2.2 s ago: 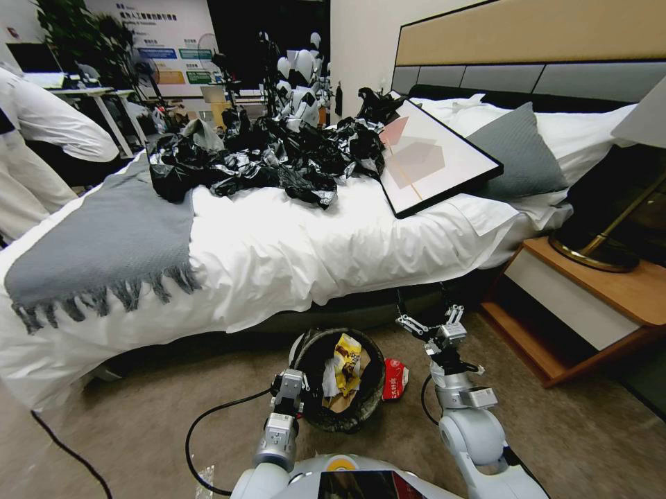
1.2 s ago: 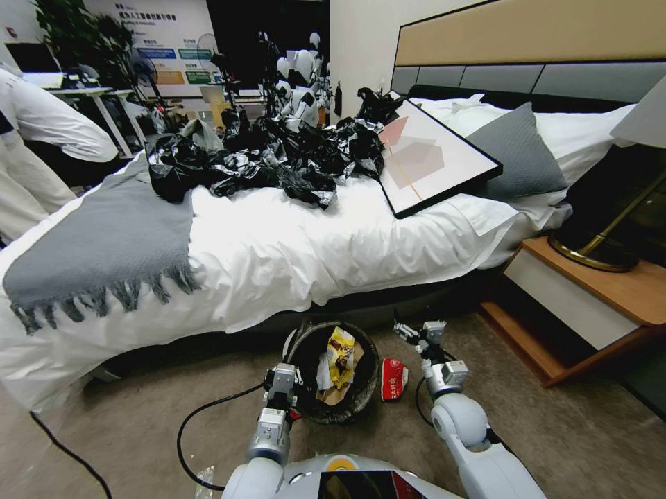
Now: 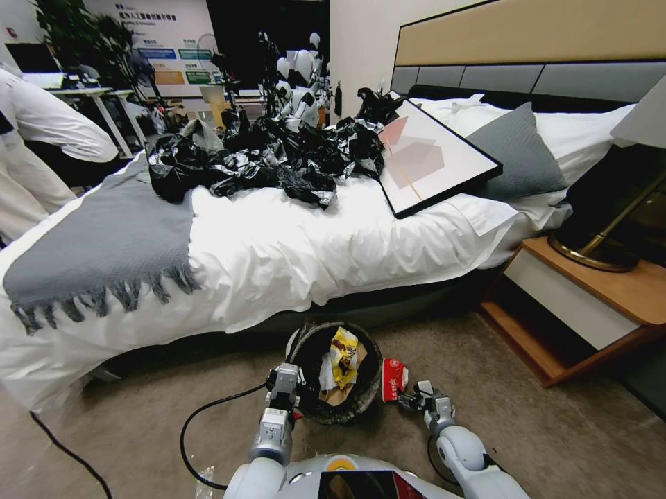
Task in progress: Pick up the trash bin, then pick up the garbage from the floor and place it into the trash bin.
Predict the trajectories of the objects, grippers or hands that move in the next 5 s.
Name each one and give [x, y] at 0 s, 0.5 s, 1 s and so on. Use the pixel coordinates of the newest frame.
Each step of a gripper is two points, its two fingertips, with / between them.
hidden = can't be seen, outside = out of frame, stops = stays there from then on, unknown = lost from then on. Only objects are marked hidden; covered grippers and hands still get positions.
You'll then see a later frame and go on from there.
red and white snack bag: [393, 379] [393, 383] [394, 382] [395, 378] [397, 359] [392, 306] [378, 301] [358, 327] [338, 353] [330, 366] [329, 369]
robot's right gripper: [424, 386]/[397, 389] [412, 381]/[393, 384] [401, 377]/[392, 379] [399, 375]/[399, 375] [402, 359]/[402, 359] [400, 308]/[400, 308] [379, 283]/[378, 283] [328, 364]/[328, 365] [334, 361]/[333, 362] [340, 355]/[334, 361] [349, 349]/[329, 370]

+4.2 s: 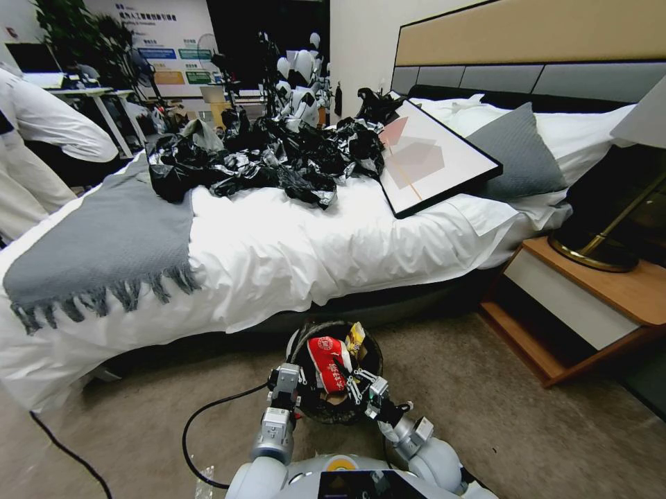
robot's right gripper: [335, 360]/[335, 360] [345, 351]/[333, 363] [353, 346]/[326, 376] [357, 334]/[326, 372] [369, 321]/[333, 358] [445, 314]/[403, 322] [444, 316]/[404, 323] [444, 316]/[405, 323] [440, 311]/[400, 318] stops

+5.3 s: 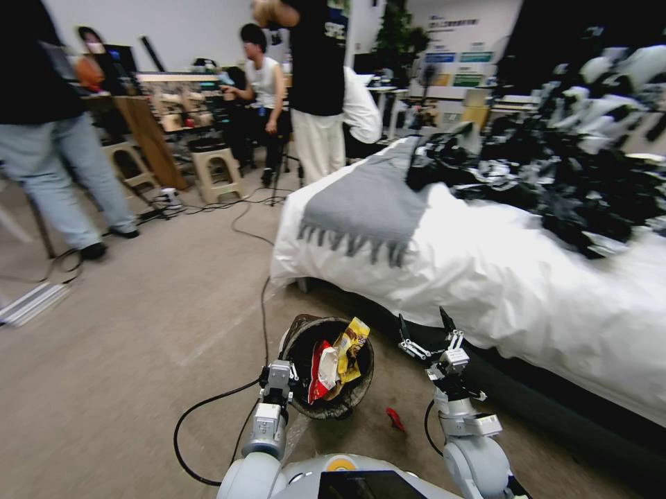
black lined trash bin: [327, 367] [325, 364] [324, 362] [323, 360] stops
red and white snack bag: [324, 371] [322, 369] [321, 366] [320, 364] [320, 364] [321, 362] stops
small red wrapper: [395, 420] [398, 421] [401, 422] [404, 422] [403, 418] [401, 409] [398, 400] stops
robot's left gripper: [288, 347]/[289, 347] [288, 346]/[288, 346] [285, 342]/[285, 342] stops
robot's right gripper: [439, 309]/[399, 316] [437, 309]/[398, 317] [427, 318]/[390, 328] [423, 310]/[385, 319] [421, 311]/[383, 321] [423, 310]/[385, 320] [424, 310]/[387, 319] [412, 341]/[382, 348] [414, 360]/[386, 368] [419, 376]/[392, 386] [416, 385]/[391, 396]

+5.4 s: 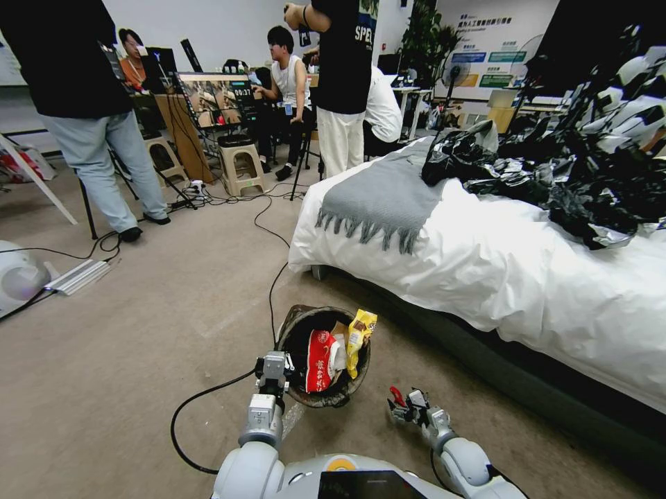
small red wrapper: [398, 396] [398, 396] [398, 396] [398, 395] [400, 396] [402, 365] [393, 320] [362, 315] [337, 343] [332, 342] [328, 337]
robot's right gripper: [412, 390]/[388, 401] [409, 390]/[385, 400] [405, 392]/[386, 399] [399, 395]/[393, 397] [398, 396]/[398, 396] [399, 376]/[399, 376] [390, 315]/[390, 315] [353, 307]/[353, 308] [329, 347]/[329, 347] [327, 343]/[327, 343] [325, 335]/[323, 337]

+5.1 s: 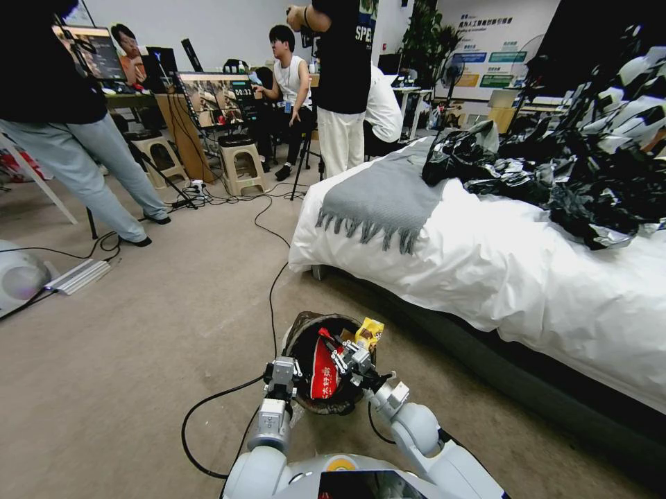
black lined trash bin: [329, 363] [329, 364] [329, 364] [329, 364] [329, 366] [326, 364] [324, 361] [324, 359] [324, 357] [322, 353] [320, 351]
red and white snack bag: [327, 367] [328, 367] [328, 367] [328, 368] [328, 371] [326, 369] [324, 366] [324, 363] [324, 361] [322, 358] [320, 355]
robot's left gripper: [291, 344]/[292, 344] [292, 345]/[293, 345] [292, 345]/[293, 345] [293, 346]/[293, 346] [293, 348]/[293, 348] [289, 347]/[289, 347] [286, 343]/[286, 343] [285, 342]/[286, 342] [285, 340]/[285, 340] [283, 337]/[283, 337] [280, 334]/[280, 334]
robot's right gripper: [326, 333]/[322, 337] [335, 327]/[316, 344] [341, 326]/[314, 349] [347, 311]/[317, 338] [350, 296]/[317, 326] [412, 280]/[371, 296] [442, 305]/[401, 310] [439, 310]/[399, 314] [439, 308]/[399, 312] stops

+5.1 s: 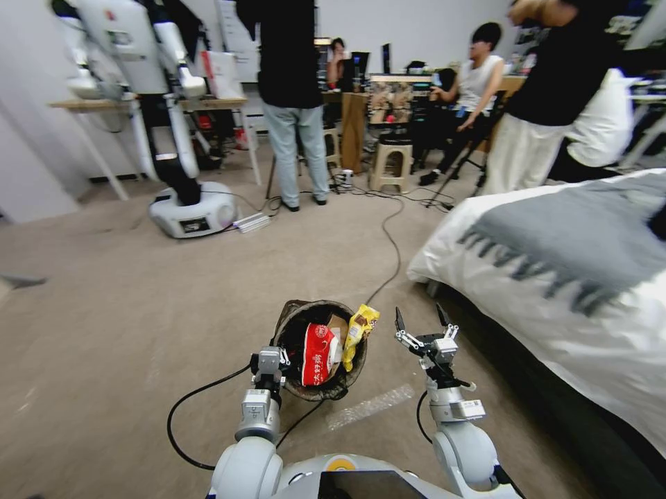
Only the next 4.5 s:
black lined trash bin: [319, 350] [321, 352] [317, 350] [297, 350] [290, 372] [286, 376] [288, 378] [294, 378] [302, 366] [303, 357]
red and white snack bag: [319, 354] [321, 357] [317, 354] [298, 358] [295, 377] [291, 382] [291, 384] [296, 383] [303, 368] [303, 354]
small red wrapper: hidden hidden hidden [274, 363] [268, 393] [267, 398] [270, 395] [278, 387] [284, 382] hidden
robot's left gripper: [280, 334]/[280, 334] [281, 336]/[281, 336] [276, 334]/[276, 334] [255, 344]/[255, 344] [253, 365]/[253, 365] [254, 378]/[254, 378] [255, 377]/[255, 377] [254, 379]/[269, 375] [246, 375]/[278, 367] [246, 371]/[278, 363]
robot's right gripper: [435, 305]/[396, 309] [432, 305]/[393, 310] [432, 308]/[393, 313] [431, 309]/[393, 315] [430, 311]/[392, 316] [428, 312]/[390, 318] [425, 314]/[387, 321] [421, 317]/[383, 325] [416, 318]/[379, 328] [412, 319]/[375, 330]

